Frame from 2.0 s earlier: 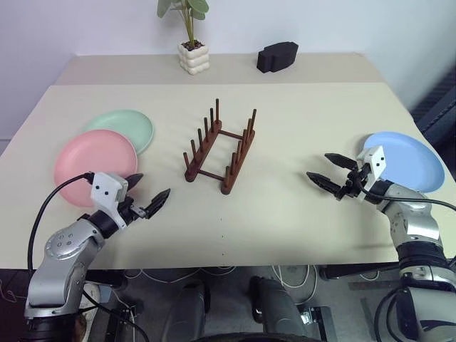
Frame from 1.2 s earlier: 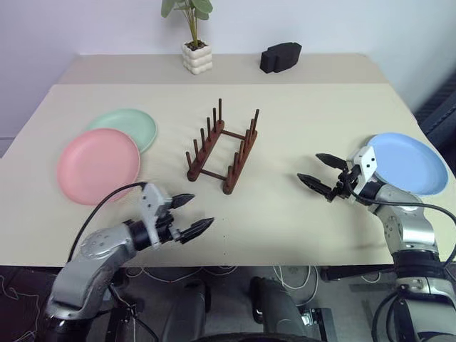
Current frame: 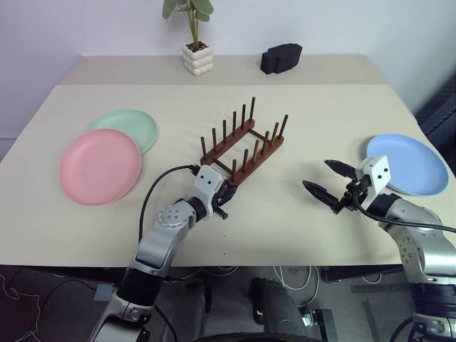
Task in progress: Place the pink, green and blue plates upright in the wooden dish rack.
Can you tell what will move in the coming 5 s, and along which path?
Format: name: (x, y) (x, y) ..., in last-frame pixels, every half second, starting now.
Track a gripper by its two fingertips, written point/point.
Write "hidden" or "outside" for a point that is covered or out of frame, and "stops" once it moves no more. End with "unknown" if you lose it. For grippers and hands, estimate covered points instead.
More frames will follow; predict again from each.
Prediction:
wooden dish rack: (243, 147) (264, 159) (282, 176) (283, 177) (284, 178) (284, 177) (279, 163) (278, 159) stops
left gripper: (229, 180)/(237, 185) (234, 186)/(241, 197) (240, 190)/(242, 202) (243, 199)/(245, 207) (245, 208)/(247, 212) (253, 204)/(254, 207) (248, 189)/(249, 192) (243, 182)/(244, 185) (208, 190)/(217, 203) (96, 143)/(128, 146) (58, 153)/(85, 151)
right gripper: (324, 161)/(302, 181) (323, 176)/(303, 196) (335, 195)/(313, 214) (328, 202)/(313, 214) (320, 208)/(314, 214) (313, 204)/(312, 207) (310, 189)/(309, 191) (308, 184)/(306, 186) (311, 187)/(306, 196) (285, 159)/(274, 189) (276, 153)/(265, 189)

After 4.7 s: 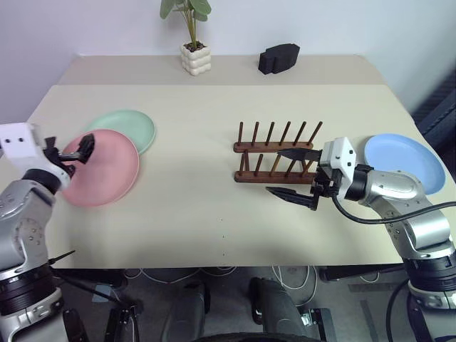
pink plate: (98, 168) (95, 168) (92, 167) (129, 138) (167, 98) (199, 77) (211, 81) (216, 77) (263, 61) (324, 51) (335, 77)
left gripper: (55, 137)/(92, 134) (60, 164)/(81, 163) (66, 190)/(69, 192) (87, 143)/(91, 144) (118, 89)/(123, 90) (147, 59)/(152, 59) (160, 61)/(164, 62) (134, 44)/(153, 40) (112, 58)/(150, 58) (149, 136)/(179, 154) (189, 171)/(211, 194)
right gripper: (276, 152)/(266, 187) (275, 154)/(265, 190) (274, 157)/(264, 193) (251, 139)/(242, 179) (222, 119)/(216, 162) (205, 112)/(201, 150) (203, 125)/(204, 145) (207, 131)/(210, 138) (248, 107)/(247, 114) (314, 76)/(308, 81) (344, 76)/(340, 78)

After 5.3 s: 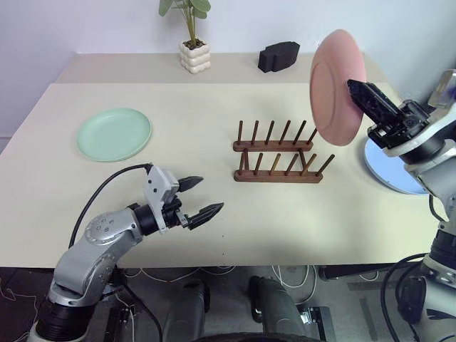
pink plate: (338, 88) (335, 100) (334, 111) (329, 128) (328, 132) stops
green plate: (114, 135) (114, 135) (114, 135) (114, 135) (114, 135) (114, 135) (114, 135) (114, 135) (115, 134) (126, 100) (213, 56)
left gripper: (204, 178)/(224, 203) (209, 178)/(229, 204) (211, 178)/(231, 205) (211, 178)/(232, 206) (209, 176)/(229, 203) (196, 167)/(218, 190) (114, 135)/(145, 138) (77, 145)/(101, 140) (85, 149)/(90, 149) (85, 106)/(90, 107) (165, 34)/(170, 34)
right gripper: (351, 80)/(347, 81) (350, 88)/(346, 89) (351, 95)/(347, 96) (355, 100)/(350, 101) (376, 76)/(369, 77) (393, 26)/(373, 33) (277, 99)/(260, 135) (263, 123)/(250, 157) (256, 132)/(245, 168) (253, 127)/(242, 163) (238, 95)/(228, 132)

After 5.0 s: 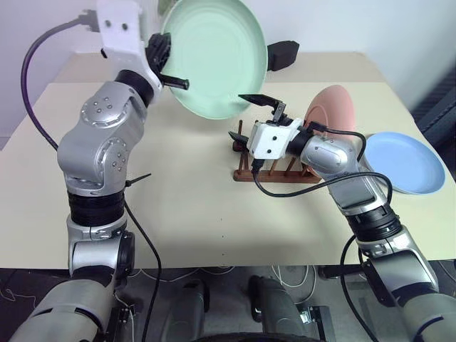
green plate: (213, 56) (233, 63) (228, 71) (229, 66) (260, 69) (291, 72) (307, 83) (299, 103) (296, 119) (293, 130) (293, 130)
left gripper: (165, 34)/(170, 34) (185, 42)/(189, 43) (178, 39)/(188, 38) (66, 2)/(108, 0) (120, 66)/(153, 75) (174, 130)/(198, 150) (206, 169)/(225, 195) (204, 172)/(224, 197) stops
right gripper: (238, 95)/(228, 132) (229, 110)/(231, 128) (225, 115)/(227, 123) (226, 113)/(227, 121) (260, 101)/(259, 107) (294, 90)/(290, 92) (311, 89)/(307, 90) (301, 105)/(297, 106) (300, 112)/(295, 112) (302, 111)/(292, 111) (313, 100)/(293, 100)

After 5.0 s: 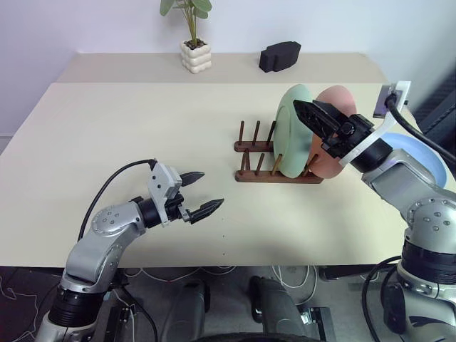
blue plate: (404, 163) (404, 163) (404, 163) (411, 147) (427, 106) (447, 23) (325, 5) (264, 49) (256, 83) (256, 99) (258, 114)
left gripper: (205, 173)/(224, 199) (207, 172)/(226, 198) (209, 173)/(228, 200) (211, 174)/(229, 201) (211, 176)/(229, 202) (211, 176)/(229, 202) (202, 175)/(220, 201) (199, 176)/(217, 201) (196, 175)/(215, 200) (193, 174)/(212, 199) (192, 174)/(212, 199)
right gripper: (313, 100)/(293, 100) (363, 82)/(336, 91) (419, 108)/(387, 125) (403, 159)/(381, 173) (406, 125)/(394, 133) (415, 51)/(410, 55) (317, 19)/(302, 27) (269, 45)/(261, 48) (262, 69)/(258, 71) (262, 80)/(258, 82) (264, 88)/(260, 89)

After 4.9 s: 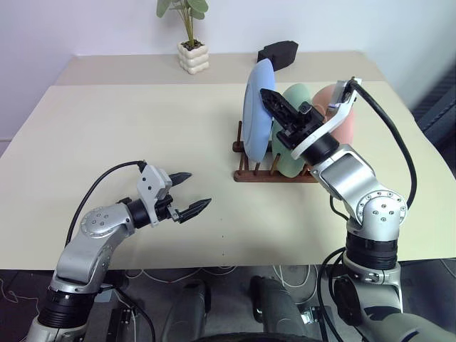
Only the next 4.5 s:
pink plate: (328, 132) (328, 132) (334, 132) (337, 132) (337, 132) (335, 132) (331, 132) (331, 132) stops
green plate: (291, 130) (291, 130) (307, 133) (311, 134) (311, 134) (306, 133) (296, 131) (294, 131) stops
blue plate: (259, 110) (255, 130) stops
left gripper: (192, 174)/(212, 199) (192, 174)/(212, 199) (192, 174)/(212, 199) (199, 177)/(217, 203) (212, 179)/(228, 207) (213, 180)/(230, 208) (211, 181)/(228, 209) (211, 181)/(227, 208) (182, 179)/(200, 201) (164, 184)/(185, 204)
right gripper: (264, 88)/(260, 90) (265, 85)/(260, 86) (263, 75)/(259, 76) (318, 107)/(315, 109) (337, 152)/(334, 155) (329, 158)/(327, 161) (315, 152)/(313, 155) (335, 129)/(332, 132) (383, 138)/(380, 140) (369, 174)/(366, 176)

